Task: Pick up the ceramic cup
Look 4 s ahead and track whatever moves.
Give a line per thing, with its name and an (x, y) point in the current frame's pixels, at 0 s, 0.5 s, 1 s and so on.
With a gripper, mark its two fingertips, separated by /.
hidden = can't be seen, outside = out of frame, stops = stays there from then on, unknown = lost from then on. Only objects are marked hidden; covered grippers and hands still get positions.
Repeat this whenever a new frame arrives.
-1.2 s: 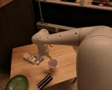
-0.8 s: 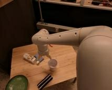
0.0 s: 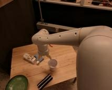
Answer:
robot's right gripper: (39, 59)/(50, 58) (39, 59)/(50, 58) (40, 59)/(51, 58) (46, 57)/(57, 57) (50, 60)/(61, 60) (53, 64)/(63, 64) (52, 67)/(60, 68) (55, 66)/(56, 67) (54, 61)/(55, 61)

